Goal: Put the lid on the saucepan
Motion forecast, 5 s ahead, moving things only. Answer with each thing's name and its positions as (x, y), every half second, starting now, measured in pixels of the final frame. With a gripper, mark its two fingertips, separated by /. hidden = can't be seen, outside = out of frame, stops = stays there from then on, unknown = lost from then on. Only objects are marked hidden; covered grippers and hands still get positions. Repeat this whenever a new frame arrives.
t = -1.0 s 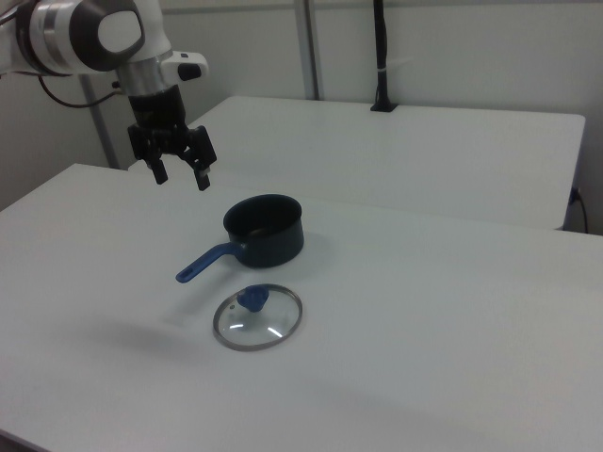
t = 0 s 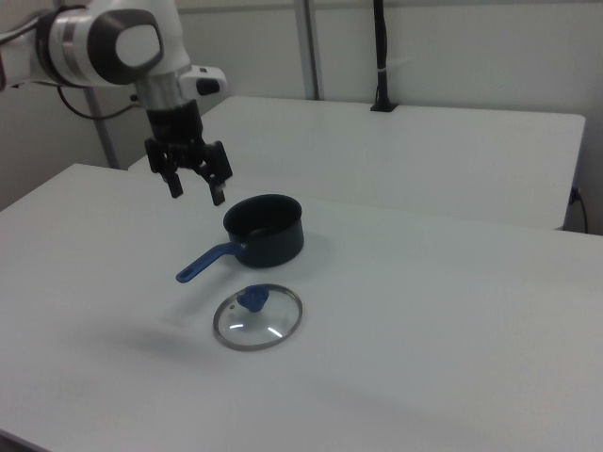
glass lid with blue knob: (257, 316) (257, 316) (257, 316) (257, 316) (258, 289) (260, 239) (260, 199) (257, 201) (255, 204) (257, 207) (260, 210)
robot gripper: (177, 195)/(218, 203) (204, 241)/(244, 251) (231, 288)/(271, 299) (238, 297)/(267, 307) (239, 274)/(263, 281) (239, 227)/(263, 231) (239, 190)/(263, 191) (236, 192)/(260, 194) (225, 193)/(251, 195) (201, 191)/(234, 194) (178, 189)/(217, 193)

